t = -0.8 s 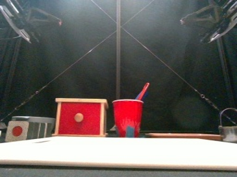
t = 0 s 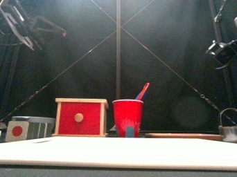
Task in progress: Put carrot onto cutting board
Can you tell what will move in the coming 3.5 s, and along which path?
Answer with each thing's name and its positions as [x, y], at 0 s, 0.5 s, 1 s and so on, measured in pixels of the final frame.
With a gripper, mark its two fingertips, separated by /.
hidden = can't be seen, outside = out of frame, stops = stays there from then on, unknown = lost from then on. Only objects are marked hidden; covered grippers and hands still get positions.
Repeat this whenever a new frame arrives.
orange toy carrot: hidden hidden hidden hidden [210, 113] [151, 128] [148, 132] [144, 132]
left gripper: [65, 35]/[65, 33] [67, 39]/[67, 37] [67, 41]/[67, 38] [67, 42]/[67, 39] [66, 43]/[67, 41] [64, 50]/[65, 47] stops
right gripper: outside outside outside outside [201, 112]/[215, 115] [131, 124]/[163, 130] [128, 116]/[166, 128] [147, 87]/[168, 102]

